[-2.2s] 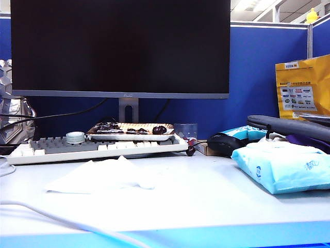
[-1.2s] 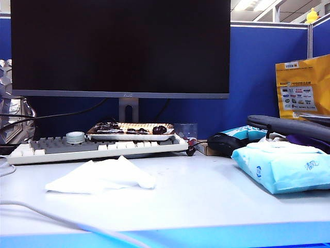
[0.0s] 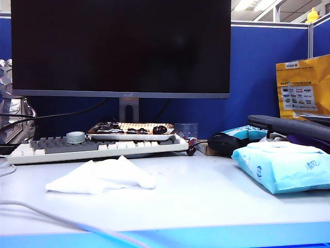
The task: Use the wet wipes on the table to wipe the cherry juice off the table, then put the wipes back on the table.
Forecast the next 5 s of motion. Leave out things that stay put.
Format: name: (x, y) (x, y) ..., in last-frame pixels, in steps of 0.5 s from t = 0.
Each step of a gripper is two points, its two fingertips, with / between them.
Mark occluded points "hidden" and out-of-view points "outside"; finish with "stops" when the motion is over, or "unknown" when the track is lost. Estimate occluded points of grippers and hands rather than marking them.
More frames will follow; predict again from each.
white wet wipe: (102, 177) (102, 177) (102, 177) (102, 177) (102, 177) (102, 177) (112, 177) (125, 175) (148, 170) (174, 164) (132, 165)
robot's right gripper: outside (125, 3)/(126, 6) (134, 47)/(135, 48) (126, 83)/(127, 84) (121, 127)/(123, 127) (97, 142)/(117, 148) (106, 179)/(128, 179) (125, 181)/(127, 180) (164, 174)/(166, 173) (176, 166)/(178, 166) (137, 161)/(139, 160)

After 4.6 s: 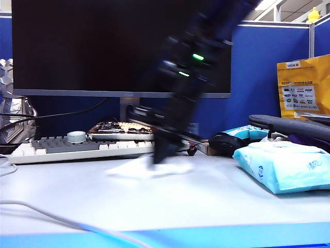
white wet wipe: (150, 167) (125, 165) (116, 162) (130, 162) (123, 164) (95, 170) (134, 163) (200, 158) (195, 157) (199, 160) (140, 173)
robot's right gripper: (152, 167)/(153, 168) (143, 158)/(145, 158) (94, 169)/(96, 169) (140, 164)/(141, 163) (118, 170)/(120, 170) (118, 166)/(119, 166) (129, 165)/(130, 165) (205, 163)/(207, 162) (182, 160)/(183, 161) (202, 169)/(203, 169) (133, 180)/(135, 181)

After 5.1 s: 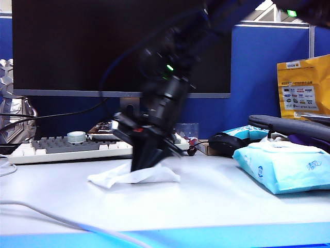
white wet wipe: (134, 175) (131, 173) (129, 172) (131, 171) (136, 167) (102, 137) (119, 147) (141, 160) (137, 173) (105, 179) (95, 173)
robot's right gripper: (131, 181)/(132, 182) (125, 173)/(128, 173) (112, 145)/(128, 147) (94, 167)/(116, 165) (116, 164)/(117, 163) (77, 99)/(79, 100) (99, 126)/(100, 126) (128, 150)/(129, 150) (133, 174)/(134, 173) (111, 177)/(113, 177) (101, 169)/(103, 169)

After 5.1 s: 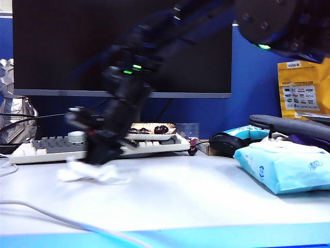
white wet wipe: (93, 172) (135, 164) (90, 171) (145, 165) (131, 171) (196, 165) (154, 173) (172, 168) (128, 180) (169, 166) (203, 159)
robot's right gripper: (85, 172)/(87, 172) (131, 164)/(133, 164) (78, 168)/(79, 168) (165, 161)/(166, 160) (119, 173)/(121, 173) (184, 168)/(185, 168) (110, 179)/(112, 179) (197, 168)/(199, 168) (117, 179)/(119, 180) (191, 167)/(192, 167) (170, 161)/(171, 161)

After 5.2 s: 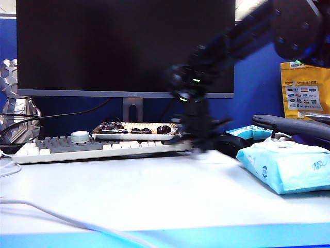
white wet wipe: (213, 158) (198, 157) (219, 157) (218, 156) (189, 160) (232, 157) (229, 155) (202, 157) (211, 158) (194, 160) (186, 148)
black computer mouse: (231, 145) (232, 145) (235, 145) (237, 145) (237, 145) (239, 145) (244, 145) stops
robot's right gripper: (206, 159)/(207, 159) (190, 158)/(191, 158) (200, 156)/(202, 156) (214, 159)/(216, 159) (180, 164)/(182, 164) (221, 162)/(223, 162) (225, 158)/(226, 157) (186, 160)/(187, 160) (221, 159)/(222, 159) (187, 168)/(188, 168) (173, 121)/(175, 121)

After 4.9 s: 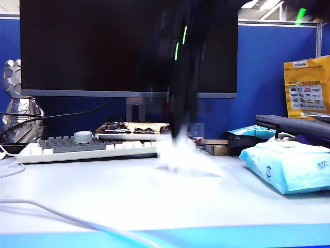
white wet wipe: (186, 157) (189, 92) (194, 30) (192, 77) (201, 141) (211, 166) (204, 177) (229, 172) (175, 192) (225, 171) (150, 188)
robot's right gripper: (174, 143)/(176, 143) (178, 66)/(180, 67) outside/(187, 1) (174, 61)/(175, 62) (185, 114)/(187, 115) (192, 156)/(193, 155) (165, 182)/(166, 182) (211, 175)/(213, 174) (145, 195)/(147, 195) (218, 173)/(220, 172) (122, 194)/(124, 195)

